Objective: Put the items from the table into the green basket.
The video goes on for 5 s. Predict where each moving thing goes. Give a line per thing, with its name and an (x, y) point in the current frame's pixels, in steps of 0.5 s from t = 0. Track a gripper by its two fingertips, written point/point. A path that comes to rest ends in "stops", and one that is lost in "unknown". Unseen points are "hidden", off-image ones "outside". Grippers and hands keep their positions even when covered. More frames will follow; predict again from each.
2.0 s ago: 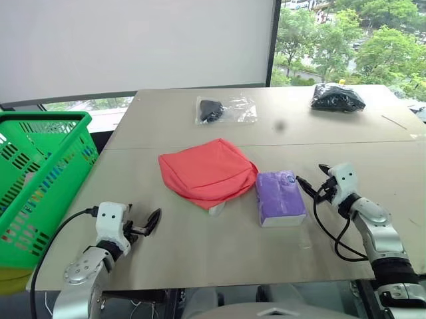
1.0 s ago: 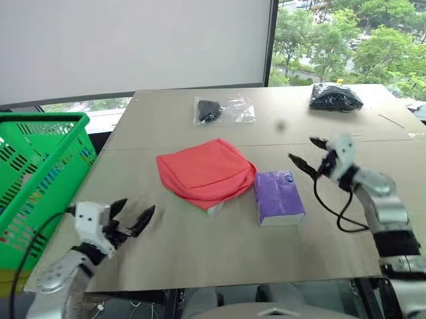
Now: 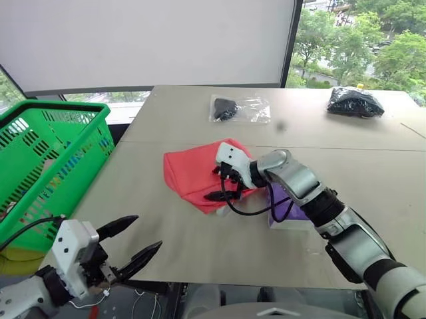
red fabric pouch: (211, 175) (214, 168) (216, 152) (240, 88) (339, 47) (369, 83) (341, 124) (337, 120) (332, 119) (319, 118) (316, 117)
green cylindrical container: (207, 193) (208, 192) (210, 191) (208, 190) (201, 192) (202, 192) (203, 191) (200, 191) (198, 193) (192, 192) (165, 154)
purple tissue pack: (291, 201) (291, 201) (292, 202) (291, 201) (285, 199) (286, 199) (286, 199) (284, 197) (281, 197) (272, 196) (270, 196)
left gripper: (138, 216)/(162, 241) (143, 211)/(166, 237) (148, 196)/(172, 222) (170, 154)/(193, 180) (182, 152)/(204, 178) (180, 159)/(202, 185) (180, 163)/(201, 189) (186, 187)/(198, 217) (199, 181)/(193, 210) (197, 182)/(190, 203) (164, 147)/(169, 163)
right gripper: (212, 171)/(204, 197) (213, 184)/(205, 200) (223, 150)/(219, 155) (281, 42)/(278, 46) (381, 8)/(378, 12) (407, 24)/(405, 28) (351, 67)/(324, 89) (302, 162)/(292, 182) (290, 167)/(281, 191) (283, 167)/(275, 194) (269, 152)/(261, 180)

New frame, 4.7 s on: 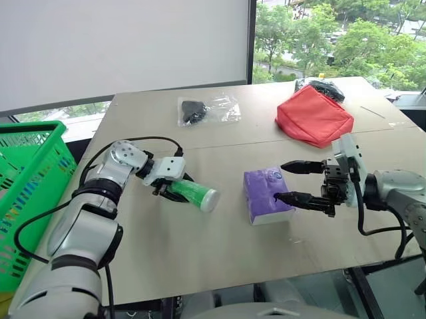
red fabric pouch: (314, 118) (318, 117) (331, 119) (347, 123) (343, 122) (341, 123) stops
green cylindrical container: (190, 192) (148, 129) (123, 91) hidden hidden (48, 159) (46, 161) (44, 162) stops
purple tissue pack: (268, 195) (271, 196) (280, 198) (291, 200) (288, 200) (286, 199) (280, 198) (272, 199) (245, 149) (228, 138) (210, 119)
left gripper: (195, 182)/(190, 201) (143, 124)/(155, 137) (112, 90)/(134, 98) outside (63, 119)/(94, 122) (152, 150)/(172, 169) (177, 175)/(191, 199) (190, 193)/(200, 222) (194, 157)/(209, 168) (205, 144)/(218, 146) (197, 131)/(208, 132)
right gripper: (280, 166)/(274, 195) (261, 142)/(253, 170) (240, 118)/(230, 146) (227, 103)/(214, 132) (256, 123)/(242, 148) (298, 172)/(281, 187) (295, 189)/(284, 198) (283, 198)/(281, 201) (258, 155)/(256, 157) (245, 144)/(243, 147) (246, 139)/(240, 146)

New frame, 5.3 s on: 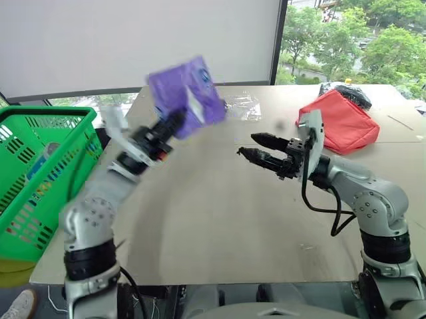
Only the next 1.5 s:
left gripper: (176, 111)/(185, 110) (107, 101)/(123, 97) (56, 113)/(78, 109) (5, 126)/(33, 122)
right gripper: (251, 136)/(238, 150) (243, 134)/(232, 153) (239, 132)/(228, 155) (234, 129)/(224, 157)

